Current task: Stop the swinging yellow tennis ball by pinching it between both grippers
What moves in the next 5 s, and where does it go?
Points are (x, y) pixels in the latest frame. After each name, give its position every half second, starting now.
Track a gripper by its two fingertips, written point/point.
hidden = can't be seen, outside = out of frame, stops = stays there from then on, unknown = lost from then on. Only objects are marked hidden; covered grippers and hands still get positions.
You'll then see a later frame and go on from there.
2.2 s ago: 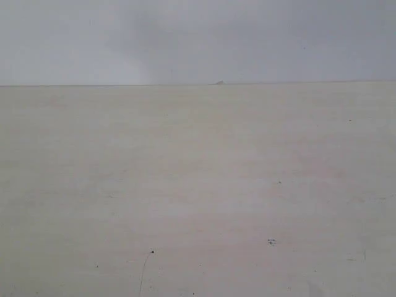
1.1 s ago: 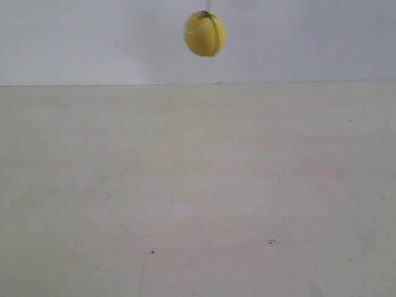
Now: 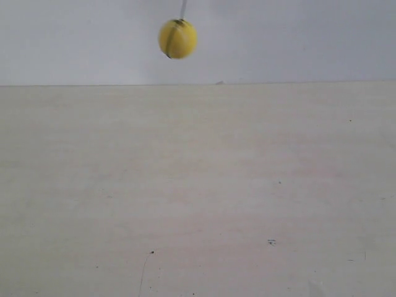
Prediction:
yellow tennis ball: (178, 39) (231, 58) (284, 77) (268, 71) (234, 60) (224, 62) (251, 70) (254, 55) (266, 48) (248, 71) (242, 84)
robot's left gripper: outside outside (77, 81)/(79, 82) (94, 49)/(96, 51) (150, 84)/(152, 86) (159, 72)/(161, 75) (203, 96)/(204, 99) (209, 87)/(211, 90) (207, 89)/(209, 92) (207, 89)/(209, 92) (215, 82)/(216, 85)
robot's right gripper: outside outside (367, 72)/(367, 72) (355, 61)/(355, 61) (304, 76)/(304, 76) (292, 80)/(292, 80) (272, 90)/(272, 90) (268, 87)/(268, 87) (274, 89)/(274, 89) (274, 87)/(274, 87) (268, 82)/(268, 82)

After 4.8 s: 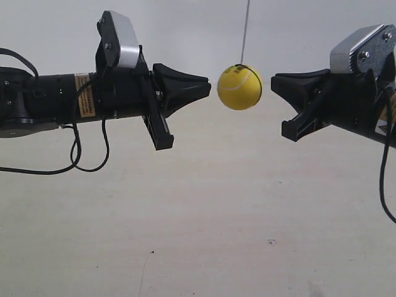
yellow tennis ball: (239, 87) (245, 79) (261, 67) (261, 72) (249, 83) (254, 77) (262, 74) (263, 81) (258, 83) (260, 81) (262, 81)
robot's left gripper: (211, 86)/(212, 89) (226, 86)/(227, 89) (224, 83)/(225, 86) (224, 94)/(225, 97) (226, 93)/(227, 95) (231, 88)/(232, 91) (231, 90)/(232, 92) (231, 89)/(232, 91) (226, 92)/(227, 95) (230, 88)/(232, 91) (238, 81)/(239, 84)
robot's right gripper: (270, 83)/(270, 83) (264, 82)/(264, 82) (263, 83)/(263, 83) (273, 89)/(273, 89) (273, 89)/(273, 89) (271, 89)/(271, 89) (271, 88)/(271, 88) (271, 88)/(271, 88) (272, 92)/(272, 92) (279, 91)/(279, 91) (284, 86)/(284, 86)

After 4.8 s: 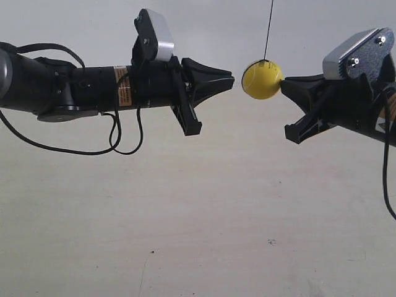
yellow tennis ball: (262, 79) (261, 84) (261, 88) (261, 89) (261, 86) stops
robot's left gripper: (235, 80)/(236, 83) (244, 83)/(245, 86) (247, 85)/(248, 88) (247, 85)/(248, 88) (246, 91)/(247, 93) (242, 92)/(243, 95) (242, 92)/(243, 95) (243, 88)/(244, 90) (243, 85)/(244, 88) (243, 84)/(244, 87) (241, 83)/(242, 85)
robot's right gripper: (282, 86)/(282, 86) (284, 86)/(284, 86) (282, 87)/(282, 87) (282, 88)/(282, 88) (281, 88)/(281, 88) (285, 88)/(285, 88) (285, 88)/(285, 88) (285, 88)/(285, 88) (284, 87)/(284, 87) (284, 87)/(284, 87) (294, 86)/(294, 86)

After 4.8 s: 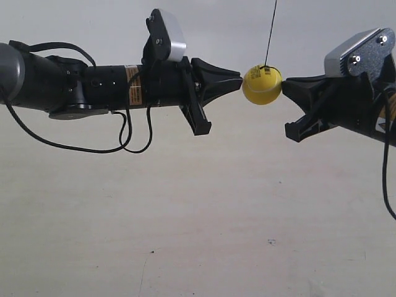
yellow tennis ball: (262, 85) (262, 86) (262, 87) (270, 93) (280, 96) (273, 88) (274, 89) (275, 89) (273, 91) (271, 100) (276, 109)
robot's left gripper: (244, 80)/(245, 83) (232, 75)/(234, 78) (204, 71)/(206, 73) (206, 55)/(208, 58) (201, 54)/(204, 58) stops
robot's right gripper: (284, 87)/(284, 87) (304, 90)/(304, 90) (272, 99)/(272, 99) (216, 149)/(216, 149) (216, 149)/(216, 149) (228, 106)/(228, 106) (224, 112)/(224, 112) (243, 88)/(243, 88) (367, 75)/(367, 75) outside outside

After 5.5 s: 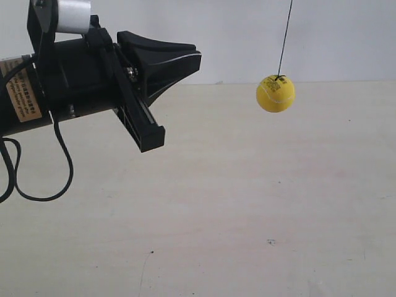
yellow tennis ball: (275, 93) (266, 108) (272, 103) (278, 98) (275, 108) (276, 110) (271, 109) (269, 122) (266, 118) (263, 114) (262, 117)
robot's left gripper: (201, 54)/(204, 58) (201, 54)/(204, 58) (201, 54)/(204, 58) (200, 51)/(202, 54) outside outside outside outside outside outside outside

